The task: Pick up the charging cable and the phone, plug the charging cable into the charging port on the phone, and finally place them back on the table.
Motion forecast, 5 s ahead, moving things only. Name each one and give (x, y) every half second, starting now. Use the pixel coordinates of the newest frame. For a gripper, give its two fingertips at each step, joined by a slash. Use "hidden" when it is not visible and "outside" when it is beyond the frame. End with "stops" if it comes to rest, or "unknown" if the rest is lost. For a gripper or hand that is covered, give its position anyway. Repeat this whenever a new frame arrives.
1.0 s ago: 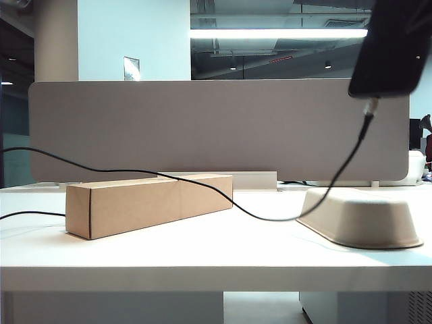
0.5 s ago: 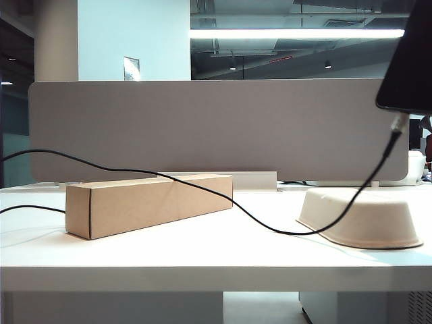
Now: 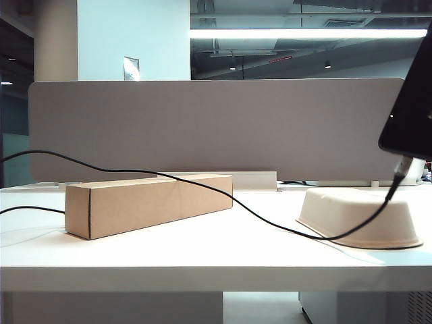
black smartphone: (420, 91) (395, 99) (370, 107) (348, 157) (338, 177) (340, 180) (339, 183) (336, 184) (334, 187) (322, 194) (310, 200)
black charging cable: (204, 186) (177, 181) (150, 176) (144, 171) (142, 159) (139, 162) (139, 166) (143, 173) (149, 176) (147, 176) (142, 175)
robot's right gripper: outside outside (387, 112)/(390, 115) (354, 169)/(356, 172) (347, 184)/(349, 186) (342, 176)/(347, 182) (331, 162)/(355, 195) (331, 160)/(355, 193) (336, 158)/(363, 185) (352, 170)/(384, 191) (370, 147)/(371, 147)

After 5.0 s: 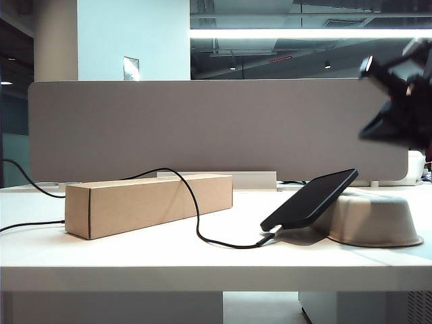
robot's right gripper: (371, 140)/(371, 140) (390, 71)/(390, 71) outside outside outside outside outside outside stops

